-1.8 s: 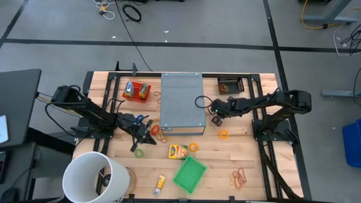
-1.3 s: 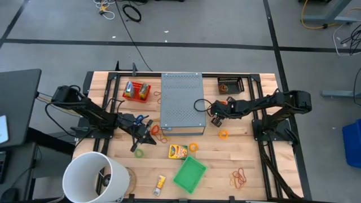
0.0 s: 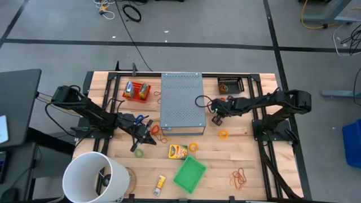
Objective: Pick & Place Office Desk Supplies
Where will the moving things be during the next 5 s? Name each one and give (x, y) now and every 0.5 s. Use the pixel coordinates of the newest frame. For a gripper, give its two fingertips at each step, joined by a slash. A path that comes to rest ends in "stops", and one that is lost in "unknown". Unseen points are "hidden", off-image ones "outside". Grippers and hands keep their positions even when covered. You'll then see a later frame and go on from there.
red tape ring: (222, 102) hidden hidden hidden hidden hidden hidden hidden hidden hidden (226, 89)
robot's right gripper: (219, 111)/(219, 111) (218, 108)/(221, 104) (219, 106)/(221, 102) (217, 109)/(217, 109) (214, 108)/(214, 108) (225, 89)/(225, 89) (228, 82)/(228, 82) (228, 82)/(228, 82) (223, 85)/(229, 82) (222, 105)/(226, 101) (220, 119)/(224, 115)

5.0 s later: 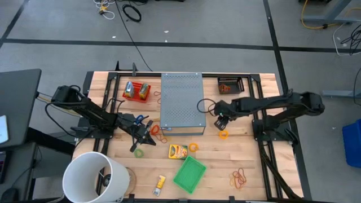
robot's right gripper: (220, 119)/(224, 115) (225, 132)/(229, 127) (223, 133)/(227, 129) (225, 133)/(225, 132) (225, 118)/(225, 118) (227, 101)/(228, 100) (232, 86)/(232, 86) (234, 81)/(234, 81) (235, 83)/(236, 83) (229, 82)/(234, 80) (213, 74)/(219, 70)

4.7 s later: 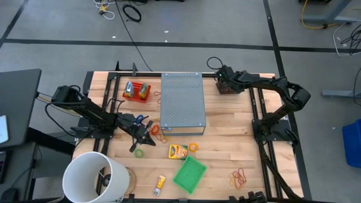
robot's left gripper: (156, 145)/(156, 146) (159, 141)/(159, 141) stops
robot's right gripper: (227, 81)/(234, 78) (201, 76)/(205, 72) (189, 124)/(190, 116) (206, 144)/(206, 136) (218, 144)/(217, 136) (228, 144)/(228, 136) (245, 154)/(242, 146) (247, 159)/(243, 151) (242, 153)/(239, 146) (238, 148)/(236, 144) (240, 142)/(239, 140)

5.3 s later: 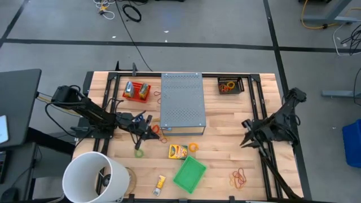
red tape ring: (155, 130) (155, 130) (154, 129) (154, 124) (154, 123) (154, 123) (154, 123) (155, 123) (156, 123) (156, 116) (154, 109)
robot's left gripper: (160, 138)/(160, 139) (159, 136)/(159, 136) (155, 133)/(154, 137) (154, 125)/(155, 130) (156, 116)/(158, 120) (156, 115)/(158, 119) (157, 115)/(158, 119) (160, 115)/(161, 118) (160, 116)/(160, 116) (159, 111)/(159, 111) (157, 105)/(157, 105)
robot's right gripper: (241, 147)/(240, 145) (233, 139)/(232, 137) (233, 139)/(232, 137) (232, 139)/(231, 137) (232, 138)/(231, 136) (232, 138)/(231, 136) (231, 137)/(231, 135) (231, 137)/(231, 135) (231, 137)/(231, 135) (231, 135)/(230, 134) (227, 129)/(227, 127)

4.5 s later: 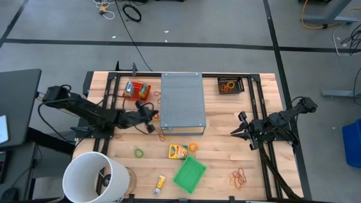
red tape ring: (156, 116) (154, 109) (167, 113) (178, 117) (183, 120) (186, 121) (186, 121) (186, 121) (186, 121) (185, 122) (183, 123)
robot's left gripper: (159, 111)/(159, 111) (157, 105)/(157, 105) (168, 113)/(168, 114) (185, 115)/(185, 115) (188, 119)/(188, 119) stops
robot's right gripper: (231, 135)/(230, 134) (227, 129)/(227, 127) (223, 122)/(223, 113) (206, 123)/(207, 112) (192, 124)/(193, 113) (190, 124)/(190, 116) (190, 121)/(190, 115) (190, 121)/(190, 117) (190, 122)/(190, 117) (189, 120)/(189, 115) (181, 122)/(181, 120)

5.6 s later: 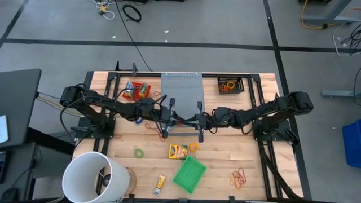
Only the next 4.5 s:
red tape ring: (181, 123) (181, 120) (192, 100) (217, 85) (228, 81) hidden hidden hidden hidden hidden
robot's left gripper: (188, 121)/(188, 121) (186, 111)/(185, 120) (185, 103)/(185, 114) (185, 103)/(185, 113) (185, 103)/(185, 113) (185, 103)/(185, 114) (185, 103)/(185, 114) (185, 104)/(185, 115) (185, 107)/(185, 117) (185, 108)/(184, 118)
robot's right gripper: (181, 123)/(181, 123) (182, 123)/(182, 122) (191, 100)/(191, 100) (217, 81)/(218, 81) (227, 76)/(227, 76) (232, 77)/(232, 77) (228, 80)/(229, 80) (224, 83)/(230, 81) (214, 80)/(220, 77) (213, 70)/(219, 67)

